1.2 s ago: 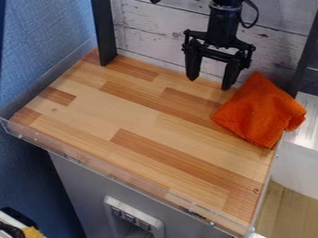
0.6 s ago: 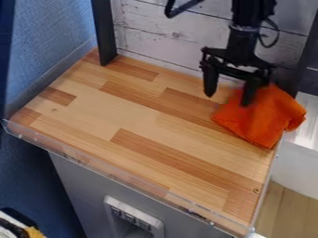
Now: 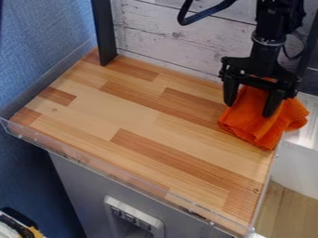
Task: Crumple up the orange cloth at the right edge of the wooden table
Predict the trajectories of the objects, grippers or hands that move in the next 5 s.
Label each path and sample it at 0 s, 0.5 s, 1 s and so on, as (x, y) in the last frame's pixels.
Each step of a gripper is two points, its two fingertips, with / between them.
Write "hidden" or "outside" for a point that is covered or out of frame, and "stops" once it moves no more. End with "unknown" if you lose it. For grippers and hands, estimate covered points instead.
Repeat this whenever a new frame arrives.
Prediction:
black robot gripper: (229, 105)/(266, 117) (235, 102)/(273, 112) (240, 98)/(277, 108) (240, 99)/(277, 110) (240, 99)/(276, 109) (239, 103)/(275, 114) (239, 103)/(275, 114) (239, 104)/(275, 115) (236, 111)/(271, 122) stops

